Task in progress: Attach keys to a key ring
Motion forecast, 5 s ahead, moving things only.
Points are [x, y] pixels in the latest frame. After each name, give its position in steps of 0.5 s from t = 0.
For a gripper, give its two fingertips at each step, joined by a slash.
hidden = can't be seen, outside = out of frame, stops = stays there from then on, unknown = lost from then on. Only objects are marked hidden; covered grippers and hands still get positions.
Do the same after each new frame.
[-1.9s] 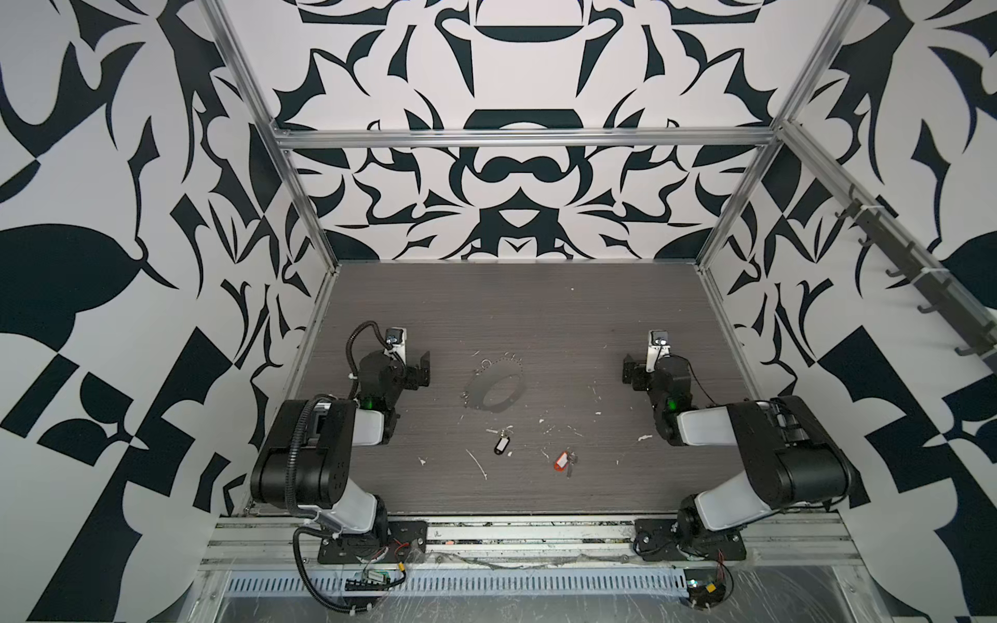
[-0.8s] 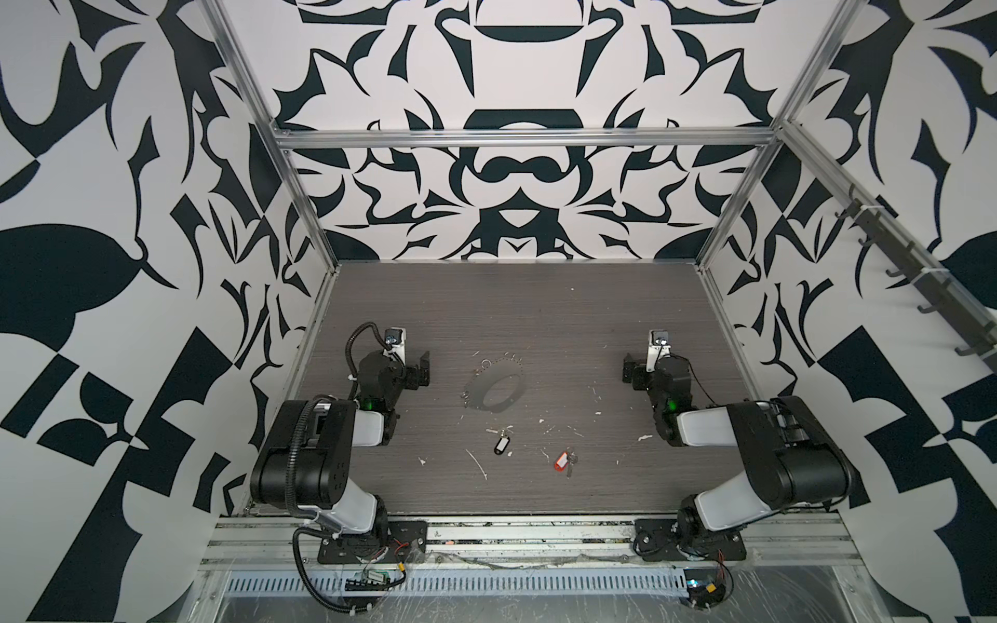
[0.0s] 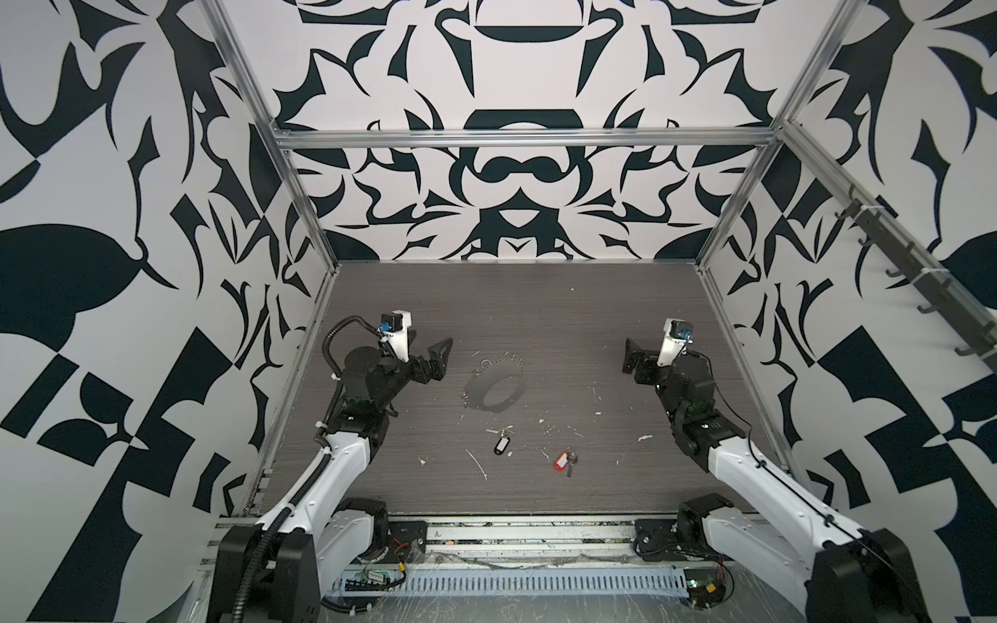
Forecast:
robot's left gripper: [416, 329]/[450, 338] [401, 356]/[435, 351] [401, 359]/[432, 354] [415, 350]/[440, 349] [421, 351]/[443, 351] [421, 351]/[443, 351] [421, 351]/[443, 351] [421, 351]/[443, 351] [422, 351]/[444, 351] [422, 351]/[445, 351] [431, 353]/[452, 356]
robot's right gripper: [630, 340]/[671, 344] [617, 342]/[648, 352] [596, 320]/[619, 323] [543, 357]/[565, 354] [530, 356]/[546, 354] [528, 358]/[541, 356] [525, 357]/[536, 356] [518, 355]/[526, 355] [515, 359]/[521, 358] [518, 358]/[518, 358] [524, 360]/[524, 360]

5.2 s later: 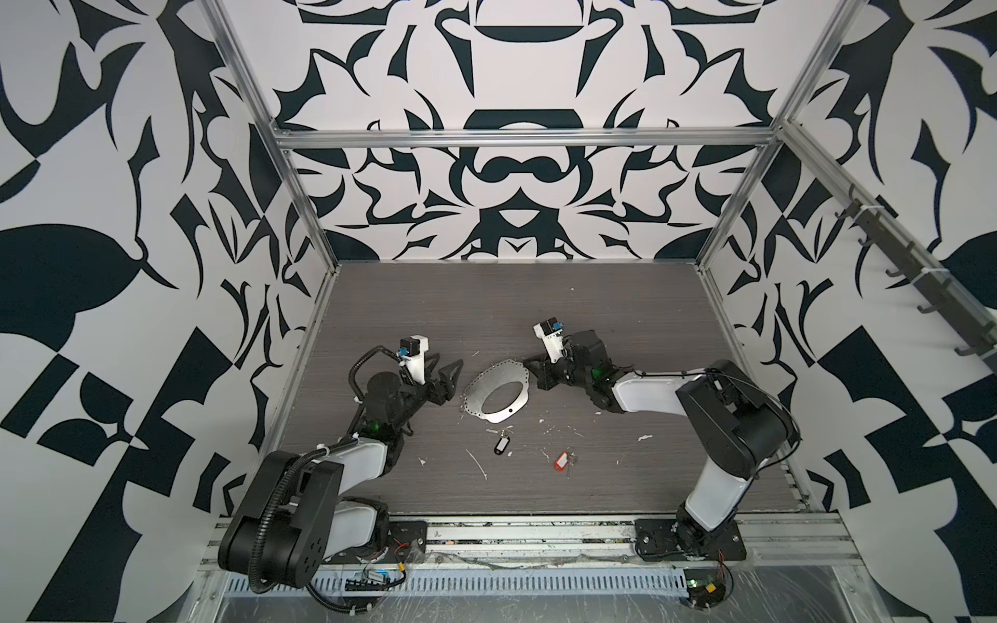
metal ring plate with key rings: [497, 391] [508, 399] [517, 403] [520, 409] [522, 414] [521, 415] [520, 416] [519, 417] [517, 417] [522, 419] [529, 423]
robot's left gripper: [439, 355]/[460, 361] [466, 357]/[482, 371] [485, 359]/[496, 379] [508, 385]/[516, 404] [515, 387]/[521, 404] [524, 394]/[528, 407] [525, 396]/[528, 407] [528, 401]/[529, 408] stops
robot's right gripper: [525, 362]/[525, 362] [532, 369]/[532, 369] [536, 376]/[536, 376] [536, 392]/[536, 392] [538, 404]/[538, 404] [536, 407]/[536, 407] [535, 408]/[535, 408] [534, 410]/[534, 410] [534, 415]/[540, 394] [538, 407]/[542, 396] [534, 402]/[535, 395]

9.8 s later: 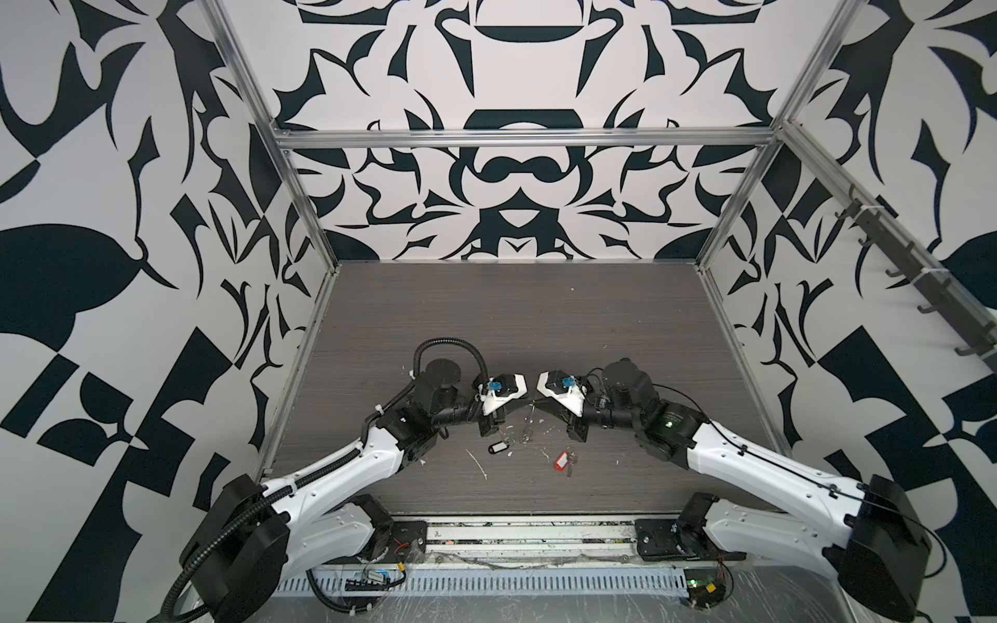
robot's right gripper: [535, 404]/[535, 404] [536, 404]/[536, 404] [536, 406]/[536, 406] [536, 407]/[538, 397] [550, 387]/[553, 381] [541, 393]/[543, 384] [540, 397]/[542, 389] [543, 407]/[544, 396] [539, 410]/[540, 400] stops

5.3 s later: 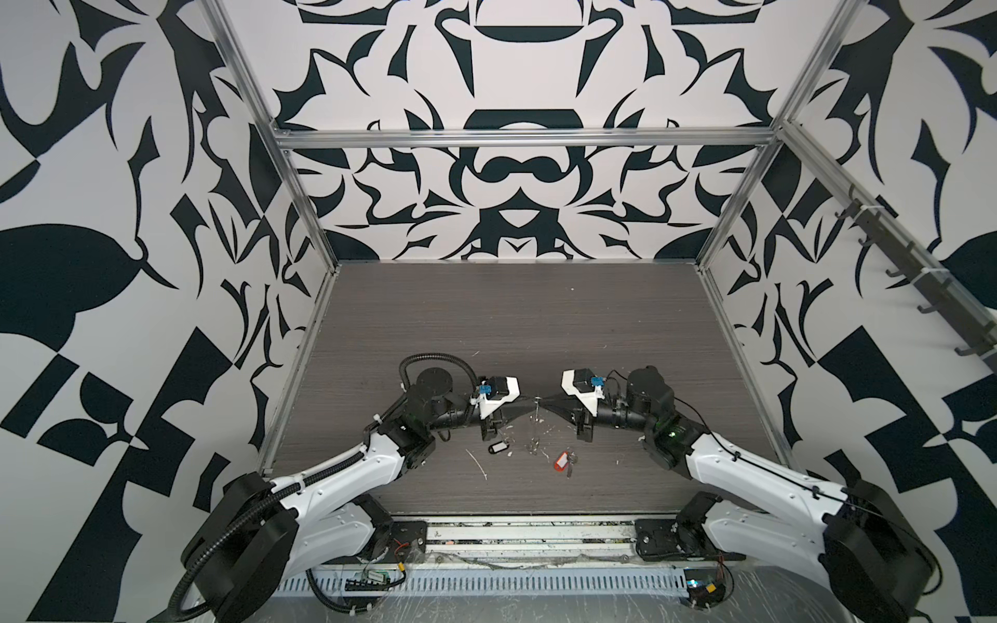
metal ring plate with key rings: [536, 425] [532, 428] [529, 431] [529, 431] [531, 430] [533, 431] [530, 428] [524, 421] [517, 413] [518, 408] [522, 403]
robot's left gripper: [533, 397]/[535, 406] [532, 393]/[534, 403] [534, 402]/[535, 409] [537, 402]/[538, 408] [538, 407]/[538, 410] [538, 407]/[538, 412] [538, 410]/[538, 410] [531, 404]/[531, 404] [519, 397]/[519, 397] [520, 383]/[520, 383] [525, 379]/[525, 379]
robot's right gripper: [540, 404]/[540, 404] [538, 413]/[538, 413] [539, 413]/[539, 413] [539, 414]/[539, 414] [539, 415]/[539, 415] [539, 414]/[539, 414] [539, 415]/[539, 412] [545, 404]/[556, 382] [552, 392]/[570, 373] [586, 398]/[606, 398] [570, 424]/[587, 423]

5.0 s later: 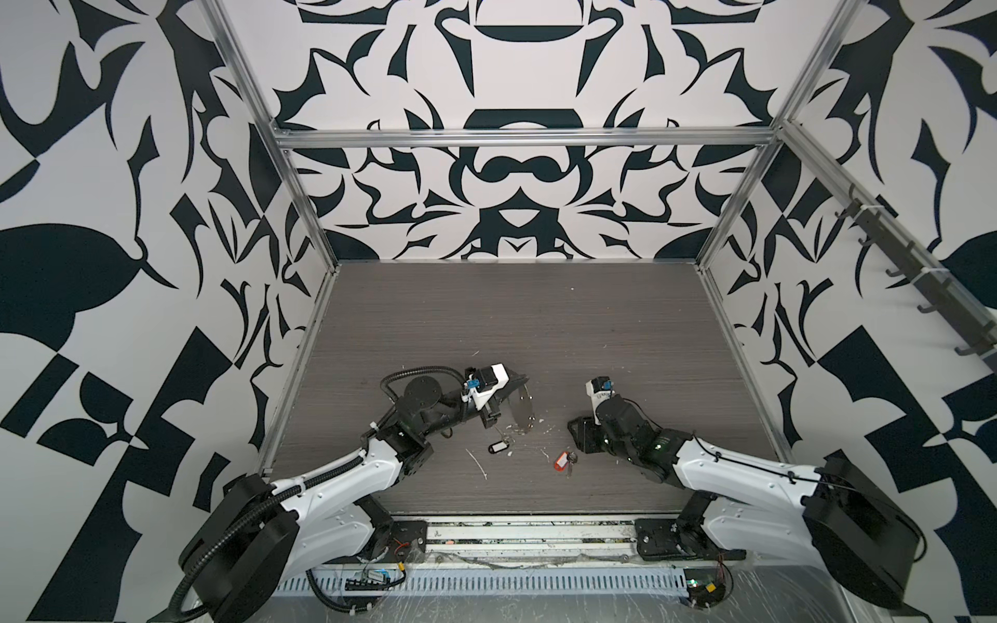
metal ring plate with key rings: [522, 403] [514, 400] [517, 394] [520, 387] [523, 379] [526, 370] [528, 366] [525, 372] [527, 372] [510, 351] [505, 352]
robot's left gripper: [525, 379]/[525, 379] [523, 371]/[523, 371] [525, 371]/[525, 371] [527, 357]/[527, 357] [535, 350]/[535, 350] [536, 350]/[536, 350] [535, 348]/[535, 348] [529, 340]/[529, 340] [528, 340]/[528, 340] [503, 319]/[503, 319] [500, 319]/[500, 319]
robot's right gripper: [570, 424]/[587, 423] [568, 438]/[581, 439] [565, 444]/[570, 444] [569, 436]/[569, 436] [568, 430]/[569, 429] [587, 461]/[587, 461] [549, 461]/[549, 461] [542, 439]/[543, 439] [559, 425]/[565, 424] [553, 439]/[561, 436] [558, 450]/[565, 448]

